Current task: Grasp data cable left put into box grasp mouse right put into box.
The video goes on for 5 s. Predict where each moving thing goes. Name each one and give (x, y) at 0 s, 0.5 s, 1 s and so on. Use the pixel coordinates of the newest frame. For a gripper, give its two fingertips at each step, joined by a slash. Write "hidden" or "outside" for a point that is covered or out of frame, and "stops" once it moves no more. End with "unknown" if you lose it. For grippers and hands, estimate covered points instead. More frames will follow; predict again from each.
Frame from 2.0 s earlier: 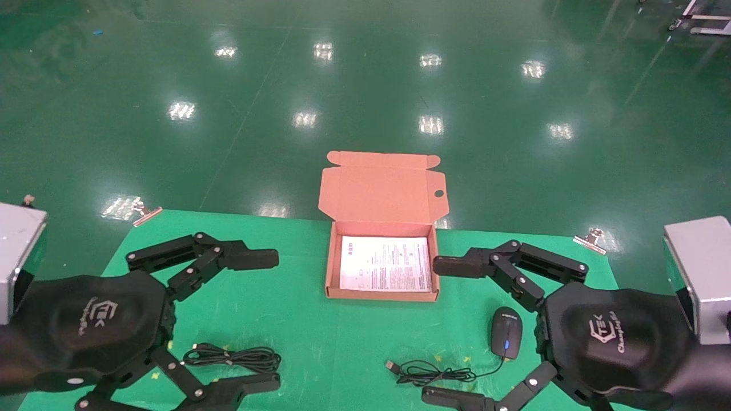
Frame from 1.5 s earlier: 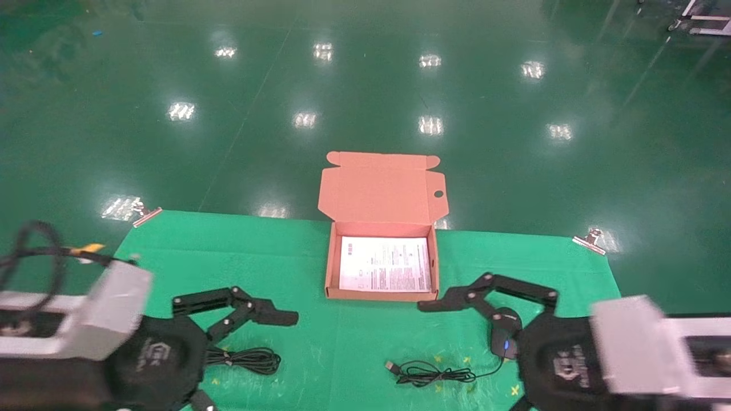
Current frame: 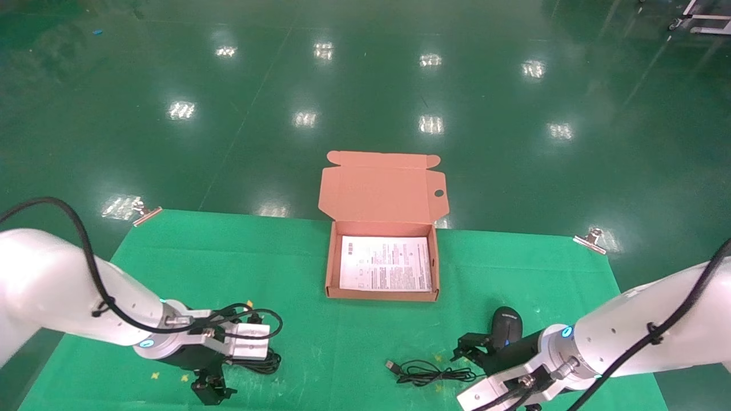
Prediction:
coiled black data cable: (233, 358) (233, 358) (233, 358) (233, 358) (233, 358) (229, 348) (223, 330) (235, 260) (252, 176) (252, 133) (227, 150)
black wired mouse: (506, 333) (506, 333) (506, 333) (506, 333) (506, 333) (505, 328) (503, 318) (459, 258) (404, 185) (370, 153) (367, 182)
robot's left gripper: (229, 396)/(239, 348) (228, 394)/(229, 349) (228, 387)/(226, 344) (228, 384)/(226, 343) (230, 380)/(228, 350) (230, 371)/(230, 358) (223, 344)/(223, 338) (231, 242)/(231, 236) (256, 167)/(256, 160) (255, 143)/(254, 137) (219, 169)/(217, 163)
robot's right gripper: outside/(457, 369) (478, 402)/(454, 358) (462, 395)/(441, 352) (460, 395)/(440, 352) (456, 390)/(441, 357) (451, 381)/(444, 366) (468, 330)/(467, 325) (487, 172)/(487, 169) (401, 71)/(401, 67) (363, 67)/(363, 62) (359, 111)/(359, 107)

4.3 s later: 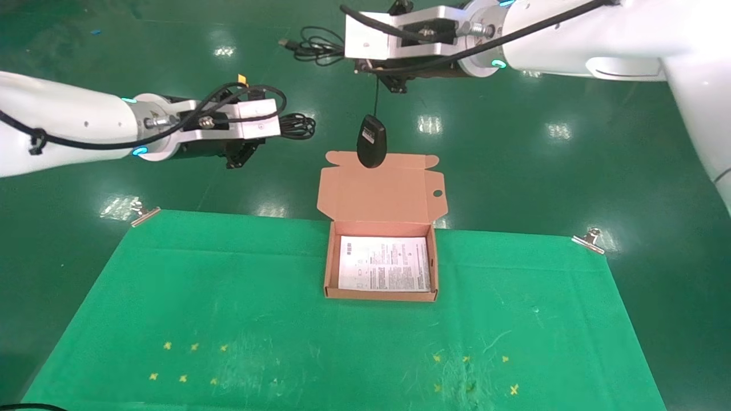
coiled black data cable: (263, 126) (237, 143) (211, 161) (201, 168) (202, 168) (204, 169) (272, 205) (335, 221) (363, 234) (391, 247) (388, 264)
black wired mouse: (371, 142) (368, 170) (365, 199) (362, 225) (361, 250) (360, 269) (368, 277) stops
robot's left gripper: (258, 146)/(258, 139) (236, 157)/(236, 151) (199, 180)/(198, 174) (194, 184)/(192, 177) (194, 184)/(192, 178) (207, 192)/(206, 186) (276, 217)/(275, 211) (335, 231)/(335, 226) (369, 249)/(369, 244) (385, 254)/(385, 248) (372, 242)/(372, 229)
robot's right gripper: (369, 62)/(369, 57) (362, 90)/(362, 86) (352, 142)/(351, 138) (341, 189)/(341, 186) (365, 222)/(366, 219) (377, 233)/(378, 229) (414, 234)/(416, 223) (489, 221)/(497, 194) (523, 225)/(536, 185) (525, 226)/(538, 184) (526, 211)/(540, 168)

